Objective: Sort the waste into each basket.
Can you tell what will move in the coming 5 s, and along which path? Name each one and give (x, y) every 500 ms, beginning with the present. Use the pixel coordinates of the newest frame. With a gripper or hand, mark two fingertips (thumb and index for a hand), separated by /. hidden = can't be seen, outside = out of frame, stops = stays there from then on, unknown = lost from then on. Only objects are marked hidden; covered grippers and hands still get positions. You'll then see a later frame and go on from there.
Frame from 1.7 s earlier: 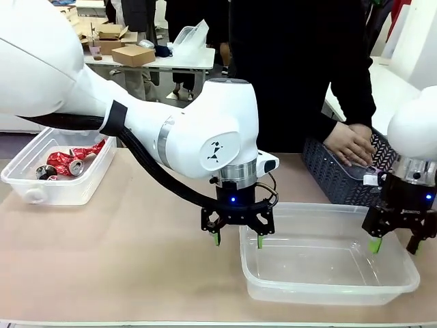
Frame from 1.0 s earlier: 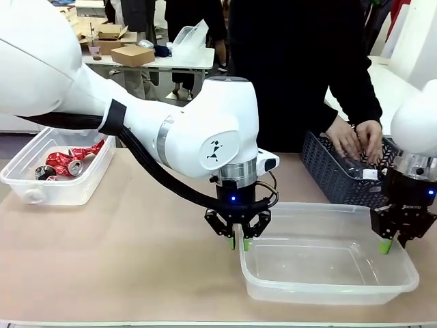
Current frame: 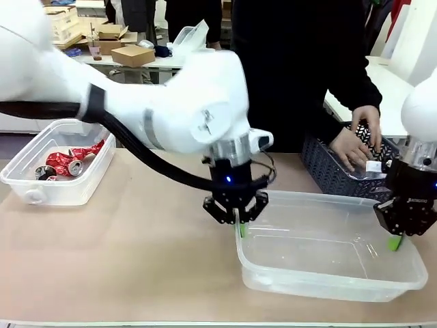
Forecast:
large clear plastic bin: (330, 246) (289, 196) (226, 168) (202, 164) (213, 165) (224, 166) stops
plastic water bottle with blue cap: (359, 171) hidden (361, 168) (361, 162) (361, 153) (362, 143) (346, 144) (297, 82) (217, 117) (221, 132) (225, 147)
transparent plastic packaging: (352, 167) hidden (352, 167) (352, 167) (352, 167) (352, 167) (352, 167) (351, 167) (348, 162) (343, 152) (338, 141)
hand on the left: (371, 156)/(365, 167) (356, 151)/(352, 163) (355, 151)/(354, 162) (358, 149)/(357, 160) (356, 145)/(354, 156) (355, 140)/(351, 152) (346, 131)/(344, 143) (296, 84)/(298, 100) (231, 97)/(228, 118) (237, 91)/(231, 108) (242, 85)/(235, 99)
hand on the right: (352, 133)/(373, 148) outside (355, 141)/(369, 161) (356, 141)/(371, 159) (357, 139)/(374, 156) (358, 138)/(378, 152) (354, 142)/(372, 161) outside (344, 136)/(351, 150) (345, 131)/(353, 143) (346, 127)/(355, 137)
robot's left gripper: (244, 236)/(242, 236) (205, 192)/(203, 193) (131, 160)/(128, 160) (119, 148)/(117, 149) (144, 156)/(142, 156) (149, 159)/(147, 160) stops
robot's right gripper: (395, 249)/(393, 249) (377, 191)/(375, 191) (307, 165)/(305, 165) (288, 171)/(287, 170) (309, 166)/(307, 165) stops

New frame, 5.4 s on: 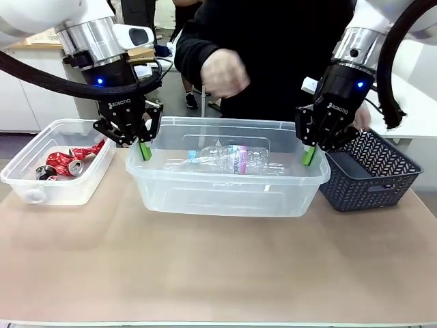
large clear plastic bin: (227, 167) (227, 167) (227, 167) (227, 167) (227, 167) (227, 167) (225, 147) (220, 111) stops
plastic water bottle with blue cap: (229, 159) (229, 160) (230, 160) (231, 161) (232, 161) (232, 161) (230, 142) (224, 105) stops
transparent plastic packaging: (335, 133) (255, 102) (233, 124) (241, 162) (239, 167) (239, 167) (238, 149) (233, 113) stops
hand on the left: (247, 81)/(238, 92) (229, 76)/(215, 77) (233, 87)/(227, 93) (238, 97)/(244, 112) (214, 97)/(226, 112) (187, 97)/(200, 121) (176, 88)/(184, 119) (173, 73)/(175, 100) (171, 67)/(172, 95) (172, 70)/(173, 98) (173, 70)/(173, 98)
hand on the right: (347, 123)/(356, 132) (301, 90)/(296, 108) (291, 83)/(281, 101) (300, 90)/(294, 106) (293, 91)/(286, 112) (283, 88)/(269, 120) (284, 83)/(275, 121) (274, 74)/(269, 107) (269, 72)/(266, 101) stops
robot's left gripper: (149, 159)/(147, 159) (149, 159)/(147, 159) (149, 159)/(147, 159) (149, 159)/(147, 159) (149, 159)/(147, 159) (149, 159)/(147, 159) (151, 148)/(149, 148) (155, 99)/(154, 99) (158, 105)/(157, 106) stops
robot's right gripper: (306, 165)/(304, 165) (306, 165)/(304, 165) (306, 165)/(304, 165) (306, 165)/(304, 165) (306, 165)/(304, 165) (306, 165)/(304, 165) (302, 157)/(300, 157) (285, 111)/(284, 111) (281, 108)/(279, 108) stops

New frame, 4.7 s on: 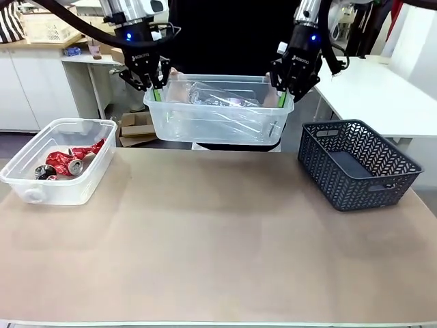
large clear plastic bin: (218, 110) (218, 110) (218, 112) (219, 115) (219, 117) (220, 118) (220, 118) (220, 119) (217, 114) (208, 110) (176, 136)
plastic water bottle with blue cap: (225, 104) (225, 104) (225, 106) (225, 110) (226, 112) (227, 113) (227, 113) (228, 115) (224, 108) (220, 107) (195, 138)
transparent plastic packaging: (230, 111) (230, 111) (230, 114) (230, 118) (231, 120) (231, 120) (231, 121) (232, 122) (228, 116) (216, 113) (179, 136)
hand on the left: (173, 70)/(173, 98) (173, 70)/(173, 98) (174, 72)/(173, 101) (175, 76)/(173, 107) (175, 77)/(173, 111) (175, 78)/(173, 111) (176, 78)/(173, 112) (177, 79)/(175, 113) (169, 74)/(169, 107) (158, 68)/(157, 100) (156, 95)/(152, 113)
hand on the right: (269, 75)/(267, 103) (269, 75)/(267, 103) (269, 77)/(267, 106) (271, 79)/(268, 111) (273, 80)/(269, 113) (273, 81)/(269, 114) (274, 81)/(270, 115) (273, 82)/(269, 116) (265, 74)/(263, 107) (262, 79)/(263, 120) (246, 102)/(244, 129)
robot's left gripper: (159, 105)/(158, 105) (159, 105)/(158, 105) (170, 101)/(147, 106) (173, 97)/(141, 104) (170, 91)/(137, 98) (170, 93)/(138, 100) (171, 92)/(138, 99) (174, 85)/(140, 92) (118, 94)/(78, 101) (92, 124)/(60, 141) (93, 110)/(63, 129)
robot's right gripper: (281, 109)/(279, 109) (281, 109)/(279, 109) (292, 111)/(269, 103) (295, 101)/(265, 91) (296, 100)/(265, 89) (295, 107)/(264, 97) (296, 104)/(264, 94) (301, 87)/(268, 76) (389, 68)/(345, 47) (416, 103)/(379, 74) (405, 87)/(376, 46)

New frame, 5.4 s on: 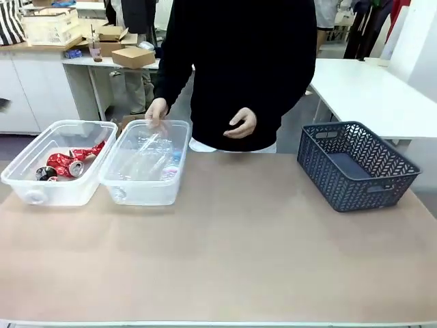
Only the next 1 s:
hand on the right: (231, 124)/(224, 134) (266, 136)/(264, 147) (280, 141)/(279, 152)
robot's left gripper: outside/(10, 106) outside outside

